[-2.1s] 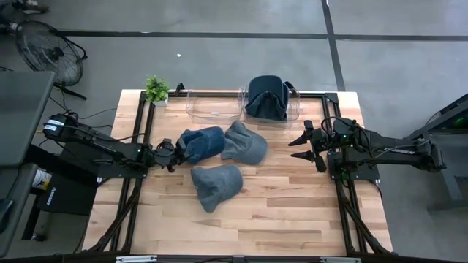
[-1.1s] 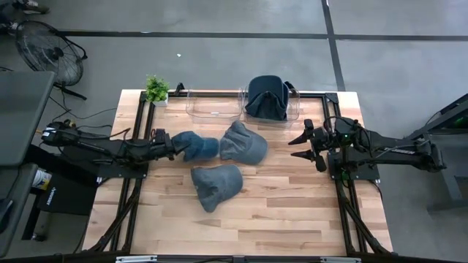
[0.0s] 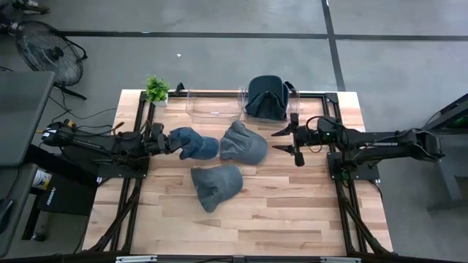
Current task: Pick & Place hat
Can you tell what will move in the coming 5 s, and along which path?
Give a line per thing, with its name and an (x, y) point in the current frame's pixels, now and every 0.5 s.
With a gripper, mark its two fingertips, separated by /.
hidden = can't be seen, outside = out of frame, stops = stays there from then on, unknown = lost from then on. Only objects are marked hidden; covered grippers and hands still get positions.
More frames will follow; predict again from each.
blue denim cap: (195, 143) (193, 137) (195, 136) (199, 136) (203, 136) (206, 136) (208, 136) (207, 134) (207, 129) (214, 115) (230, 101)
robot's left gripper: (190, 139)/(190, 139) (187, 132)/(187, 132) (188, 129)/(188, 129) (191, 128)/(191, 128) (199, 130)/(199, 130) (199, 129)/(199, 129) (199, 127)/(199, 127) (198, 125)/(197, 129) (190, 124)/(189, 129) (192, 126)/(192, 131) (187, 123)/(188, 128)
robot's right gripper: (272, 146)/(271, 136) (258, 143)/(259, 133) (235, 143)/(235, 134) (221, 139)/(220, 130) (220, 139)/(220, 130) (222, 135)/(222, 130) (223, 131)/(223, 131) (224, 131)/(224, 130) (225, 128)/(225, 128) (232, 115)/(232, 115) (250, 105)/(250, 104)

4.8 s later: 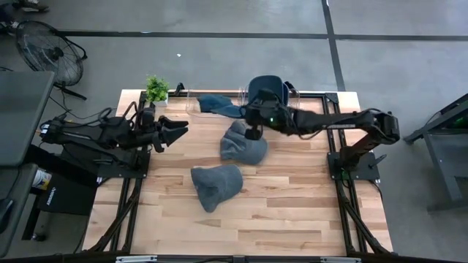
blue denim cap: (220, 105) (246, 96) (267, 90) (270, 98) (272, 100) (273, 104) (272, 109) (272, 119) (271, 126) (271, 131) (271, 131)
robot's left gripper: (188, 123)/(188, 129) (187, 122)/(188, 128) (187, 124)/(189, 130) (187, 126)/(190, 133) (194, 126)/(199, 132) (208, 109)/(214, 118) (229, 99)/(233, 112) (233, 100)/(234, 113) (245, 108)/(245, 121) (252, 114)/(252, 128) (257, 120)/(257, 135)
robot's right gripper: (242, 108)/(242, 108) (266, 92)/(266, 92) (285, 87)/(286, 86) (284, 94)/(284, 94) (286, 95)/(286, 94) (287, 97)/(287, 96) (286, 102)/(286, 102) (289, 110)/(289, 110) (287, 117)/(287, 117) (286, 122)/(286, 122) (285, 121)/(285, 121)

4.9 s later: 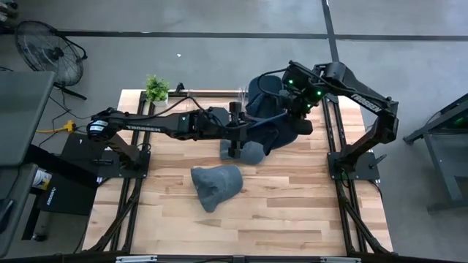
blue denim cap: (271, 131) (271, 131) (271, 131) (270, 131) (270, 131) (268, 129) (267, 115) (270, 97) (273, 88) (276, 86) (278, 86)
robot's left gripper: (257, 122)/(256, 136) (255, 122)/(254, 136) (252, 118)/(251, 132) (254, 116)/(254, 130) (255, 120)/(255, 122) (254, 119)/(254, 119) (250, 105)/(250, 105) (251, 91)/(251, 92) (252, 85)/(252, 85) (255, 86)/(256, 86) (257, 87)/(258, 88)
robot's right gripper: (285, 121)/(285, 121) (285, 122)/(285, 121) (284, 121)/(284, 121) (284, 121)/(284, 121) (284, 121)/(284, 121) (283, 122)/(283, 118) (289, 103)/(290, 96) (294, 96)/(297, 91) (292, 94)/(294, 91) (284, 87)/(285, 85) (284, 85)/(285, 84)

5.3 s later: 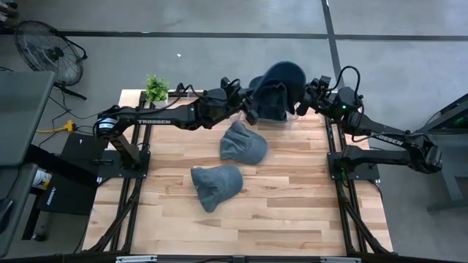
blue denim cap: (279, 87) (279, 86) (279, 88) (274, 94) (270, 96) (267, 95) (268, 95) (266, 98) (266, 99) (267, 100) (270, 100)
robot's left gripper: (257, 87)/(259, 90) (254, 85)/(261, 94) (241, 83)/(251, 96) (218, 94)/(227, 105) (219, 95)/(224, 105) (218, 91)/(221, 102) (219, 94)/(221, 104) stops
robot's right gripper: (285, 83)/(285, 83) (286, 81)/(286, 81) (289, 81)/(289, 81) (283, 91)/(284, 91) (274, 91)/(274, 91) (273, 89)/(273, 89) (277, 88)/(277, 88) (274, 93)/(274, 93) (272, 98)/(272, 98) (272, 99)/(275, 98) (276, 94)/(280, 93)

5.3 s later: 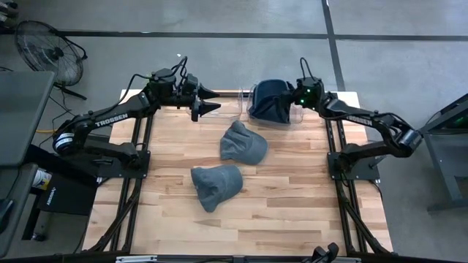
robot's left gripper: (219, 95)/(221, 105) (219, 97)/(220, 107) (218, 105)/(220, 115) (223, 121)/(227, 131) (225, 133)/(231, 143) (225, 134)/(229, 145) (228, 137)/(230, 149) stops
robot's right gripper: (280, 92)/(285, 91) (282, 90)/(286, 89) (275, 113)/(277, 112) (279, 149)/(280, 145) (274, 158)/(276, 155) (265, 157)/(272, 156) (259, 158)/(267, 159) (257, 153)/(265, 155) (255, 152)/(263, 153) (253, 152)/(259, 153) (252, 153)/(254, 153)

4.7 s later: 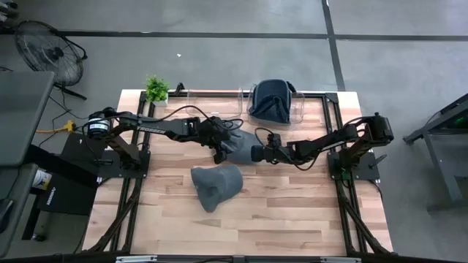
grey cap: (238, 145) (232, 146) (234, 137) (244, 111) (250, 89) (251, 88) (252, 88) (254, 88) (257, 88) (255, 95) (254, 100)
robot's left gripper: (229, 140)/(232, 151) (229, 140)/(233, 151) (230, 123)/(234, 136) (234, 105)/(238, 122) (242, 103)/(243, 119) (247, 96)/(248, 109) (247, 95)/(248, 108) (248, 95)/(248, 107) (248, 99)/(248, 105) (249, 104)/(249, 105) (250, 105)/(250, 105)
robot's right gripper: (252, 153)/(257, 153) (251, 153)/(251, 153) (250, 147)/(250, 147) (262, 126)/(262, 126) (269, 108)/(269, 108) (269, 109)/(269, 109) (269, 109)/(269, 109) (269, 112)/(269, 112) (269, 111)/(269, 111) (267, 117)/(267, 117) (268, 115)/(268, 115)

